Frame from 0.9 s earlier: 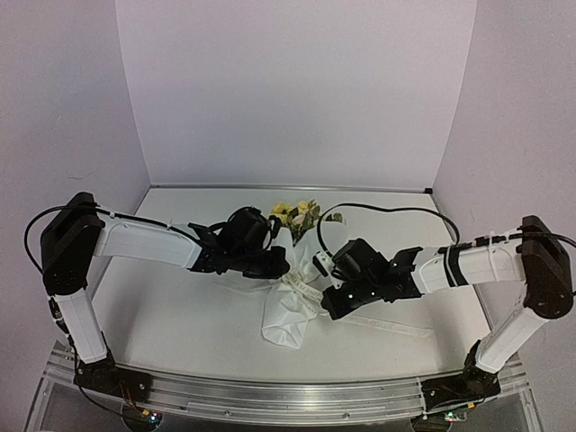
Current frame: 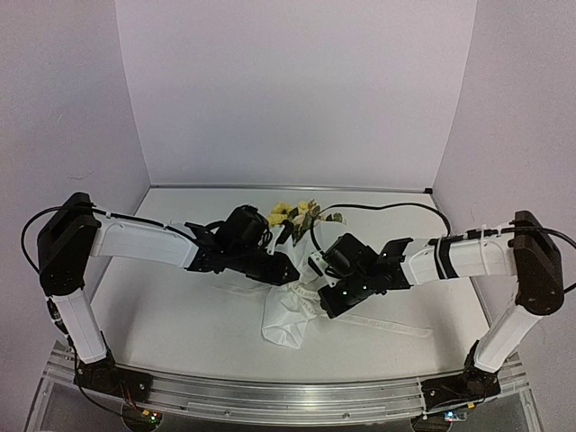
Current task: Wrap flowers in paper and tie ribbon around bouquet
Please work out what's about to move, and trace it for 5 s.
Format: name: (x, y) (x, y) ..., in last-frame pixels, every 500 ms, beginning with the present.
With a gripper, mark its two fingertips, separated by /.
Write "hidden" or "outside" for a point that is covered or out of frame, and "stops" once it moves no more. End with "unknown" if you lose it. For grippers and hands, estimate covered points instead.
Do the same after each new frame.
cream printed ribbon: (316, 303) (316, 303) (316, 303) (316, 303) (316, 303) (316, 303) (314, 300) (310, 296) (302, 293) (291, 293) (290, 294)
robot's left gripper: (293, 276)/(298, 277) (284, 277)/(298, 281) (282, 254)/(293, 256) (290, 270)/(301, 272) (293, 271)/(300, 273) (296, 272)/(296, 272) (278, 263)/(279, 263) (259, 264)/(259, 264) (233, 269)/(233, 269) (220, 274)/(220, 274) (215, 279)/(216, 279)
robot's right gripper: (323, 306)/(323, 305) (322, 307)/(322, 307) (322, 306)/(322, 306) (322, 306)/(322, 306) (322, 306)/(322, 305) (322, 306)/(322, 305) (330, 311)/(331, 311) (344, 310)/(344, 310) (355, 306)/(355, 306) (362, 306)/(363, 306) (369, 305)/(369, 305)

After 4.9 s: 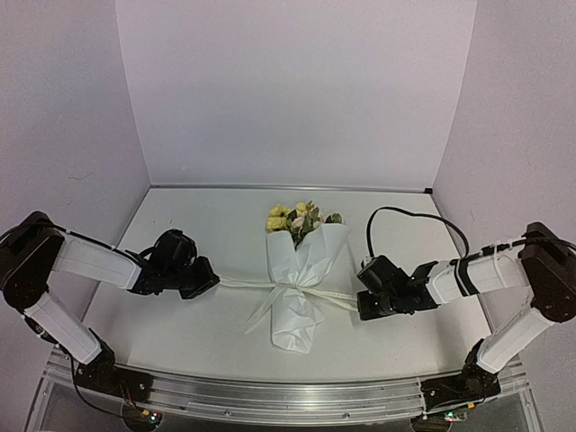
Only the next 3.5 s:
flower bouquet in white paper: (301, 272) (301, 273) (300, 274) (310, 274) (330, 272) (298, 273) stops
cream printed ribbon: (290, 293) (291, 294) (291, 295) (304, 298) (327, 303) (283, 295) (288, 298) (293, 301)
robot's left gripper: (216, 279)/(216, 279) (213, 278)/(214, 278) (212, 276)/(212, 276) (188, 274)/(188, 274) (188, 276)/(188, 276) (192, 272)/(193, 272) (196, 262)/(206, 257) (178, 220)/(206, 207)
robot's right gripper: (368, 305)/(368, 305) (371, 304)/(372, 304) (373, 303)/(374, 303) (403, 311)/(404, 311) (398, 312)/(398, 312) (325, 320)/(326, 320) (329, 313)/(360, 305) (369, 281)/(406, 273)

